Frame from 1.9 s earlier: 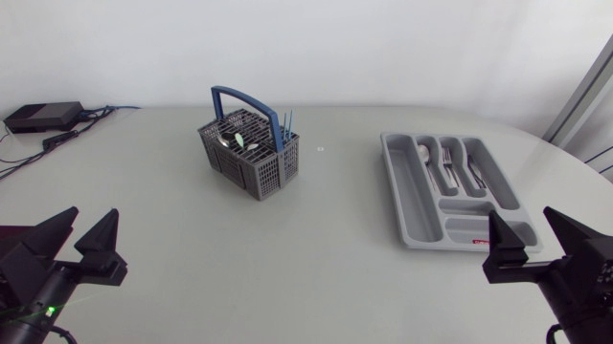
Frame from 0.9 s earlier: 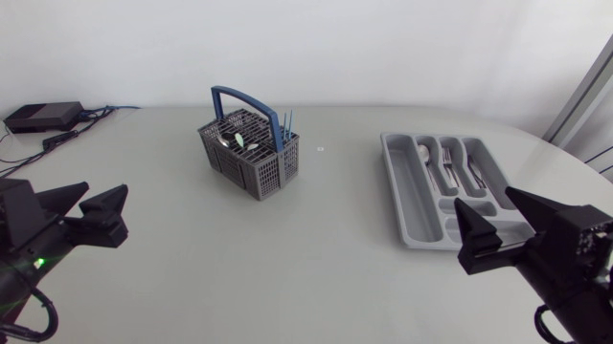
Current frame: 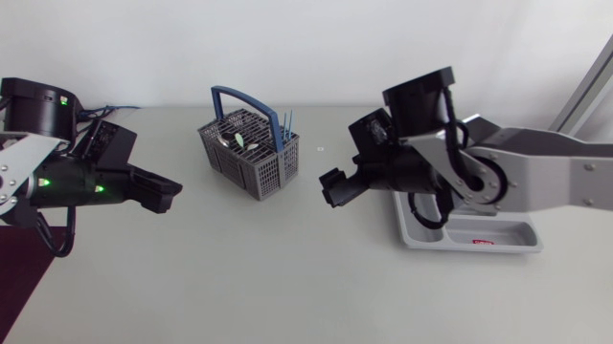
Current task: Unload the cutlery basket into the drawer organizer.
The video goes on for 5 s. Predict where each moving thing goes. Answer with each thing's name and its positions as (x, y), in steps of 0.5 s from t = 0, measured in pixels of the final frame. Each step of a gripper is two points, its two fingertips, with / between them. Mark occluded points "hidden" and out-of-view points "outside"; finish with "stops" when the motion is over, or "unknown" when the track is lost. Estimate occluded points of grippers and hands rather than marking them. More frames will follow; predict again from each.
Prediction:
gray cutlery basket with blue handle: (249, 151) (249, 151) (249, 151) (253, 161) (267, 186) (285, 212) (291, 215) (289, 209) (285, 202) stops
light green plastic spoon: (243, 152) (243, 152) (243, 152) (249, 165) (267, 196) (291, 226) (300, 231) (304, 222) (304, 210) (304, 210) hidden
metal spoon: (230, 151) (230, 151) (230, 151) (234, 164) (250, 196) (272, 226) (282, 231) (289, 223) (294, 213) (294, 213) hidden
white plastic spoon: (244, 153) (244, 153) (244, 153) (250, 165) (268, 196) (291, 225) (301, 228) (306, 217) (308, 204) stops
robot's left gripper: (156, 184)/(191, 199) (166, 180)/(198, 196) (167, 177)/(198, 193) (168, 173)/(199, 190) (170, 174)/(201, 192) (187, 187)/(215, 207) (205, 197)/(230, 217) (209, 195)/(234, 219) (206, 193)/(231, 218) (193, 173)/(220, 208) (281, 162)/(286, 217)
robot's right gripper: (318, 182)/(355, 162) (274, 165)/(304, 143) (261, 130)/(280, 118) (267, 134)/(272, 131) (310, 191)/(314, 186) (347, 210)/(371, 170) (357, 240)/(381, 210) (347, 212)/(370, 188) (352, 197)/(378, 173) (366, 215)/(398, 183) (363, 259)/(390, 219)

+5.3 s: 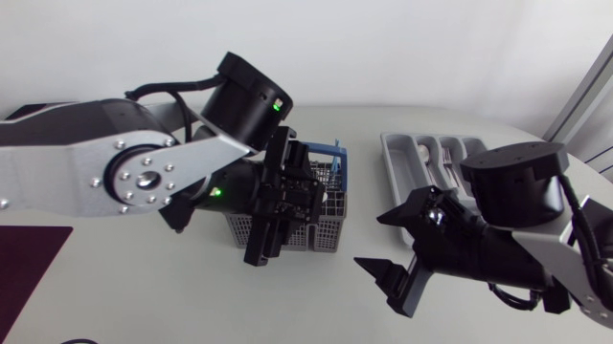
light green plastic spoon: hidden hidden hidden hidden hidden hidden (365, 139) (391, 170) (392, 172) (392, 175) (389, 182)
robot's left gripper: (311, 188)/(298, 237) (316, 195)/(298, 226) (308, 200)/(300, 213) (307, 195)/(301, 205) (304, 174)/(298, 185) (320, 151)/(318, 166) (346, 132)/(353, 145) (358, 150)/(367, 157) (362, 150)/(371, 157) (362, 156)/(371, 162) (358, 159)/(367, 165)
robot's right gripper: (354, 264)/(379, 221) (341, 265)/(365, 223) (339, 263)/(363, 221) (335, 265)/(359, 223) (335, 265)/(359, 220) (356, 229)/(393, 185) (367, 197)/(415, 154) (364, 186)/(405, 147) (365, 176)/(386, 156) (370, 171)/(382, 159) (372, 167)/(376, 164)

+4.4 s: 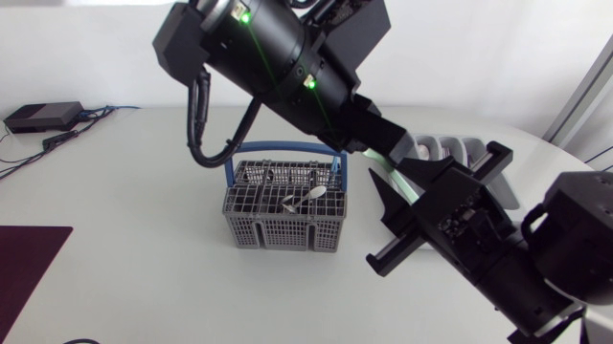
light green plastic spoon: (393, 174) (390, 181) (387, 188) (401, 198) (439, 215) (472, 228) (480, 233) (481, 239) stops
robot's left gripper: (362, 155)/(371, 161) (359, 158)/(368, 164) (347, 143)/(378, 163) (283, 94)/(324, 117) (287, 137)/(315, 176) (281, 158)/(306, 198) (275, 162)/(298, 202) (269, 162)/(293, 203) (263, 171)/(287, 212) (260, 174)/(282, 217) (258, 176)/(280, 219)
robot's right gripper: (369, 171)/(382, 158) (372, 168)/(377, 164) (369, 173)/(371, 170) (392, 203)/(394, 199) (433, 227)/(434, 224) (464, 224)/(465, 222) (470, 235)/(470, 233) (474, 232)/(475, 213) (419, 223)/(429, 196) (350, 206)/(369, 193) (324, 192)/(345, 192)

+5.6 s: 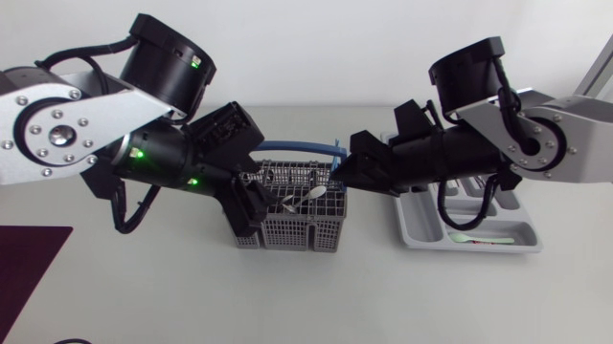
robot's left gripper: (258, 177)/(280, 219) (258, 183)/(280, 225) (258, 181)/(281, 222) (268, 187)/(288, 228) (272, 189)/(292, 228) (278, 192)/(297, 231) (279, 191)/(299, 230) (281, 191)/(301, 230) (281, 191)/(301, 230) (279, 188)/(299, 226) (277, 190)/(296, 227)
robot's right gripper: (330, 178)/(343, 185) (327, 198)/(336, 203) (324, 184)/(332, 190) (320, 177)/(329, 184) (323, 185)/(331, 191) (319, 188)/(327, 194) (314, 192)/(322, 197) (318, 195)/(318, 196) (322, 190)/(322, 190) (315, 189)/(322, 195) (310, 191)/(318, 196)

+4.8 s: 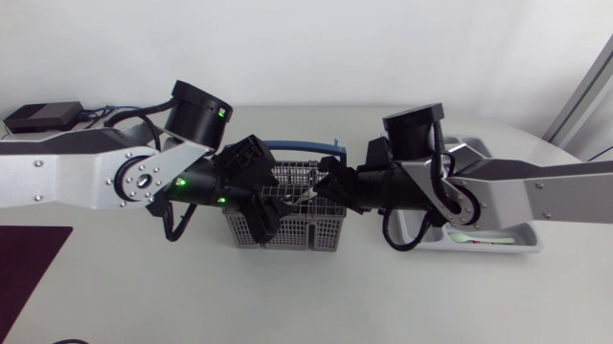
robot's left gripper: (277, 189)/(296, 227) (276, 189)/(295, 226) (278, 194)/(296, 231) (273, 201)/(291, 239) (273, 201)/(291, 240) (273, 202)/(291, 241) (273, 203)/(290, 242) (241, 175)/(261, 212) (238, 186)/(257, 219) stops
robot's right gripper: (313, 189)/(322, 194) (315, 189)/(325, 194) (316, 187)/(326, 191) (310, 188)/(320, 193) (312, 189)/(318, 192) (312, 189)/(314, 190) (311, 189)/(312, 190) (307, 189)/(311, 190) (306, 188)/(311, 191) (307, 188)/(308, 189) (301, 186)/(301, 186)

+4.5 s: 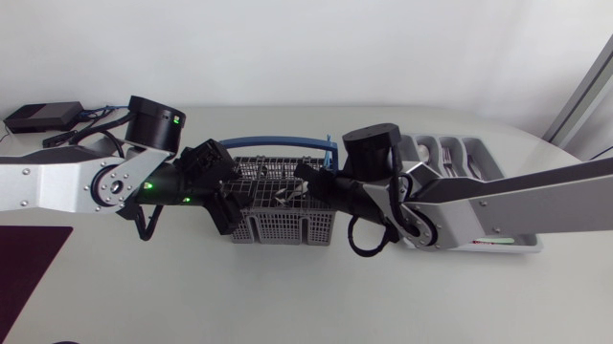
gray cutlery basket with blue handle: (279, 196) (280, 198) (282, 200) (284, 203) (285, 203) (285, 204) stops
metal spoon: (287, 207) (290, 209) (292, 211) (295, 213) (297, 213) (298, 213) hidden hidden hidden (314, 183) (352, 169)
white plastic spoon: (294, 196) (295, 198) (296, 201) (297, 204) (300, 206) (302, 206) (302, 206) (302, 206) (303, 206) stops
robot's left gripper: (241, 185)/(260, 219) (241, 185)/(260, 219) (246, 187)/(264, 221) (247, 194)/(264, 231) (252, 189)/(269, 232) (297, 188)/(295, 242) (306, 204)/(290, 237) (300, 208)/(296, 216) (299, 190)/(297, 195) (293, 157)/(293, 164) (328, 149)/(331, 155)
robot's right gripper: (307, 188)/(308, 189) (301, 186)/(301, 186) (295, 190)/(295, 190) (299, 201)/(315, 203) (320, 191)/(350, 191) (332, 231)/(366, 211) (337, 247)/(369, 220) (338, 246)/(371, 218) (343, 245)/(375, 215) (354, 233)/(395, 190) (357, 210)/(399, 159)

